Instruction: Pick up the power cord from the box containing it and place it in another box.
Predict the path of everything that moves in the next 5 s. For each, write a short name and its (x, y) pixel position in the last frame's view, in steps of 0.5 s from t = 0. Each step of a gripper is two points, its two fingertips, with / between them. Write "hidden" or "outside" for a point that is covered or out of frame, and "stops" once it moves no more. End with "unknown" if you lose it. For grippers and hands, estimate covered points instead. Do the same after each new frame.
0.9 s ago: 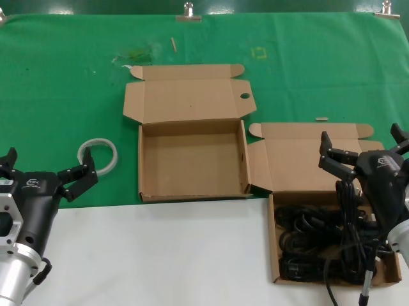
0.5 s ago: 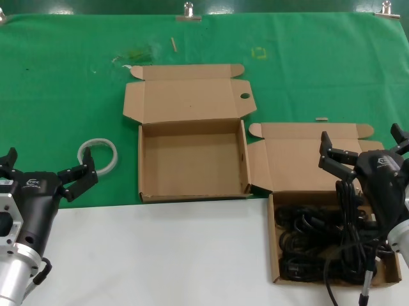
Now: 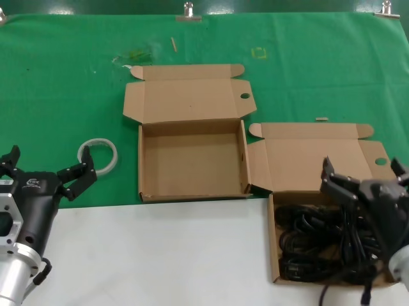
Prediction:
bundled black power cord: (352, 231) (352, 231) (352, 230) (351, 230) (349, 226) (349, 208) (304, 155) (237, 137) (207, 155) (203, 158) (203, 158)
robot's left gripper: (22, 141)/(89, 143) (23, 140)/(88, 143) (45, 134)/(72, 135) (55, 133)/(63, 134) stops
robot's right gripper: (328, 161)/(393, 160) (341, 197)/(404, 205) (338, 205)/(393, 213) (328, 200)/(365, 203) (333, 198)/(352, 200) (334, 187)/(347, 188) (301, 116)/(316, 114) (212, 116)/(224, 112) (191, 131)/(203, 125) (190, 110)/(209, 101) (214, 64)/(258, 40)

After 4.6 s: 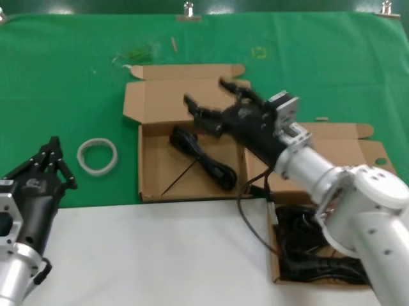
robot's left gripper: (57, 133)/(61, 133) (57, 133)/(62, 133) (51, 133)/(67, 134) (40, 135)/(76, 137) (38, 136)/(78, 137) (25, 139)/(87, 142) (19, 142)/(91, 145) stops
robot's right gripper: (192, 95)/(216, 83) (216, 68)/(263, 43) (233, 92)/(289, 67) (255, 109)/(314, 88) (279, 122)/(340, 106) (304, 132)/(368, 121) (323, 137)/(390, 129) stops

